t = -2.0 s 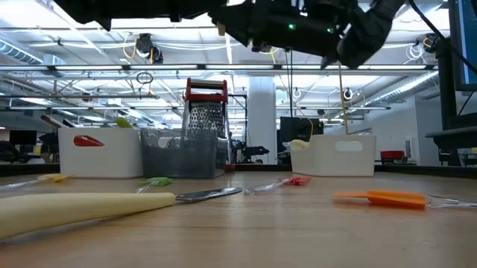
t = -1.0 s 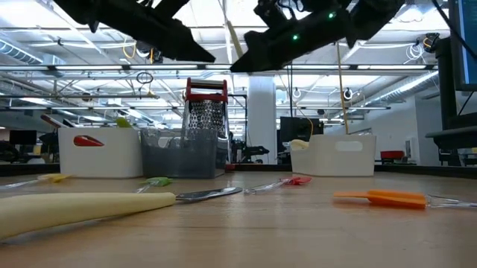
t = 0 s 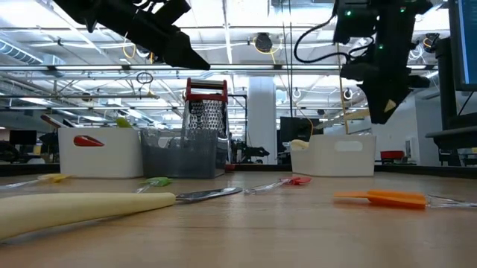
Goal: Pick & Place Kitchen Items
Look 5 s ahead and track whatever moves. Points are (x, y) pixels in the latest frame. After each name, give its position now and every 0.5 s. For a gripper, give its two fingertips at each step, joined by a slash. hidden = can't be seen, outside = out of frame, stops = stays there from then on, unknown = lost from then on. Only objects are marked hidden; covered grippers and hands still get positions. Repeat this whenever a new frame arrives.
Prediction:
cream-handled metal utensil: (355, 116) (361, 132) (340, 130) (342, 139) (343, 147) stops
robot's left gripper: (208, 64)/(210, 65) (208, 64)/(210, 65) (208, 64)/(210, 65) (208, 64)/(210, 65) (212, 63)/(214, 62) (209, 74)/(211, 70) (201, 46)/(202, 40) (194, 46)/(194, 41) (160, 73)/(158, 67) (187, 65)/(188, 56) (200, 112)/(206, 103)
robot's right gripper: (379, 126)/(384, 126) (378, 133)/(384, 133) (349, 128)/(354, 129) (348, 128)/(352, 129) (338, 124)/(345, 123) (282, 92)/(283, 95) (285, 68)/(282, 71) (277, 49)/(274, 57) (284, 36)/(276, 50) (290, 31)/(281, 47) (317, 75)/(300, 88)

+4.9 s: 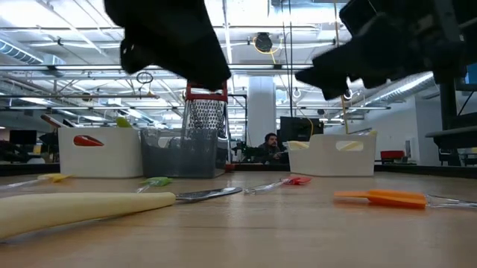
cream-handled metal utensil: (116, 205) (116, 205) (125, 207) (154, 199) (175, 192) (179, 191) (159, 190) (164, 181) (201, 133) (251, 78) (277, 46)
red spatula with clear handle: (279, 185) (279, 185) (280, 185) (282, 185) (282, 185) (282, 185) (283, 185) (286, 185) stops
green spatula with clear handle: (148, 187) (148, 187) (148, 187) (147, 186) (146, 186) hidden hidden (126, 186) (116, 187) stops
robot's left gripper: (214, 89)/(220, 81) (122, 172)/(129, 167) (85, 211)/(92, 207) (108, 211)/(107, 217) (132, 203)/(132, 208) (139, 204)/(141, 208) (134, 206)/(139, 217) (138, 209)/(139, 211) (192, 132)/(194, 132) (251, 79)/(253, 78) (312, 10)/(315, 7)
robot's right gripper: (308, 71)/(294, 83) (337, 62)/(313, 74) (325, 48)/(303, 49) (315, 54)/(296, 55) (316, 58)/(297, 60) (316, 58)/(297, 60) (316, 58)/(297, 60) (316, 58)/(297, 60) (317, 60)/(298, 66) (308, 95)/(299, 105) (287, 56)/(287, 69)

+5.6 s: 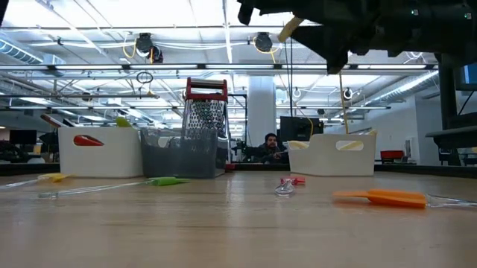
cream-handled metal utensil: (309, 7) (309, 4) (312, 8) (319, 20) (336, 41) (349, 82) (354, 116) (352, 131) (346, 141) (341, 144) (341, 144)
robot's left gripper: (316, 0)/outside outside (307, 8)/(310, 7) (295, 32)/(298, 32) (276, 56)/(279, 56) (249, 15)/(250, 13) (233, 28)/(234, 27) (231, 30)/(232, 29) (231, 30)/(232, 29) (227, 34)/(228, 33) (189, 30)/(190, 29)
robot's right gripper: (290, 19)/(285, 37) (286, 18)/(284, 27) (290, 40)/(290, 46) (304, 35)/(303, 41) (334, 80)/(335, 84) (357, 94)/(361, 95) (381, 133)/(385, 134) (384, 132)/(390, 135) (373, 133)/(379, 136) (371, 128)/(377, 132) (380, 105)/(385, 110)

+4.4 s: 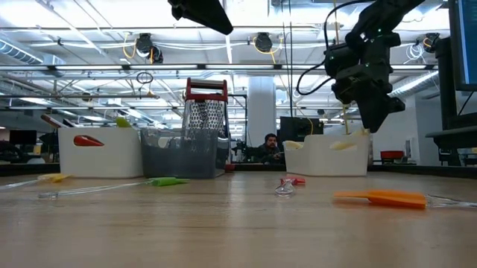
red spatula with clear handle: (289, 185) (289, 185) (289, 185) (289, 185) (289, 185) (289, 185) (289, 185) (289, 185) (289, 184) (289, 181) (269, 168)
robot's left gripper: (230, 31)/(231, 30) (198, 35)/(200, 34) (155, 17)/(156, 16) (130, 73)/(132, 72) (131, 85)/(132, 83) stops
robot's right gripper: (370, 131)/(375, 135) (381, 114)/(387, 117) (359, 76)/(361, 85) (329, 53)/(325, 65) (287, 7)/(280, 23) (249, 88)/(249, 96) (283, 158)/(297, 161) (286, 161)/(302, 167) (292, 189)/(309, 194) (292, 190)/(304, 195) (297, 192)/(298, 192)

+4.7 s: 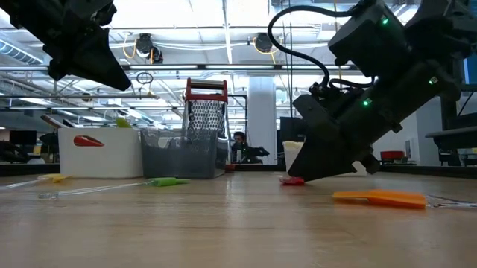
red spatula with clear handle: (288, 179) (257, 160) (218, 129) (181, 88) (185, 114) (186, 145) (186, 155) stops
robot's left gripper: (129, 87)/(131, 85) (129, 87)/(130, 85) (129, 87)/(130, 85) (131, 84)/(133, 82) (131, 84)/(133, 82) (131, 84)/(133, 82) (131, 85)/(132, 83) (122, 88)/(124, 85) (114, 90)/(115, 87) (123, 129)/(123, 125) (136, 142)/(136, 139)
robot's right gripper: (295, 191)/(303, 195) (293, 189)/(294, 189) (239, 85)/(239, 85) (189, 36)/(189, 36) (206, 92)/(206, 92) (210, 137)/(211, 137) (207, 135)/(213, 135) (189, 108)/(199, 110) (182, 72)/(191, 76) (196, 68)/(197, 72) (316, 124)/(297, 135)

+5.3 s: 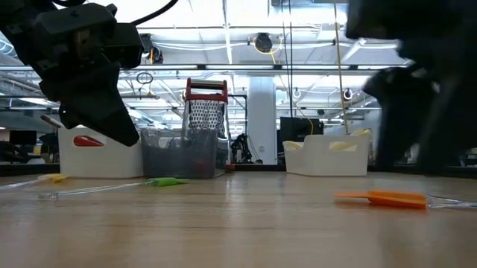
orange spatula with clear handle: (411, 199) (411, 199) (406, 188) (406, 190) (442, 200) (462, 200) stops
robot's right gripper: (401, 183)/(371, 178) (379, 238)/(364, 215) (380, 248)/(378, 245) (386, 256)/(386, 255) (404, 207)/(387, 203) (452, 207)/(420, 204) (454, 124)/(415, 137) (436, 120)/(404, 133) (435, 121)/(403, 133) (435, 120)/(403, 133) (418, 119)/(391, 130)

